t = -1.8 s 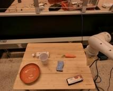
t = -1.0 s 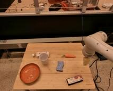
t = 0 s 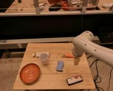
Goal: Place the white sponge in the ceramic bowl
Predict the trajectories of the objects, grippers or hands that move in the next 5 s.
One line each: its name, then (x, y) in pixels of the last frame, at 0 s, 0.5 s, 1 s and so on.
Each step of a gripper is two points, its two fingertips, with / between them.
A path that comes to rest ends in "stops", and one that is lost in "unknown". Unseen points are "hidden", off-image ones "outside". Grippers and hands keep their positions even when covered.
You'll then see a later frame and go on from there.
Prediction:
robot's right gripper: (74, 66)/(71, 52) (71, 66)/(68, 53) (70, 66)/(67, 54) (68, 66)/(65, 54) (67, 67)/(64, 55) (67, 67)/(62, 56) (66, 68)/(61, 57) (65, 70)/(60, 59) (63, 71)/(58, 60) (63, 71)/(57, 61) (62, 72)/(57, 62)

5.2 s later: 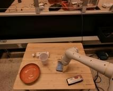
blue-grey sponge: (60, 66) (60, 67) (59, 68) (59, 68) (57, 67) (53, 65) (49, 64) (47, 66) (44, 68) (39, 69) (36, 71)
orange ceramic bowl: (30, 73) (30, 73) (30, 73) (30, 73) (30, 73) (30, 73) (30, 73) (30, 73) (30, 73) (26, 75) (23, 75)
robot's right gripper: (62, 72)/(57, 62) (61, 70)/(57, 64) (59, 67)/(59, 66) (59, 67)/(59, 67) (58, 67)/(58, 66) (54, 66)/(54, 65) (50, 66)/(50, 65) (48, 67)/(47, 66) (45, 68)/(44, 68) (41, 70)/(40, 69) (37, 71)/(37, 71)

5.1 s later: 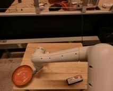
blue-grey sponge: (36, 71) (33, 72) (33, 73) (36, 74) (36, 67) (35, 58) (32, 51) (19, 51) (13, 57) (14, 64) (15, 67)
orange ceramic bowl: (22, 75) (20, 76) (19, 76) (18, 76) stops
robot's right gripper: (37, 72)/(36, 71) (34, 73)/(33, 72) (32, 74)/(31, 72) (37, 74)/(36, 74) (46, 71)/(46, 70) (44, 59)/(44, 58) (33, 50)/(32, 49) (20, 51)/(19, 50) (14, 58)/(13, 58) (16, 65)/(14, 65) (21, 66)/(9, 67)

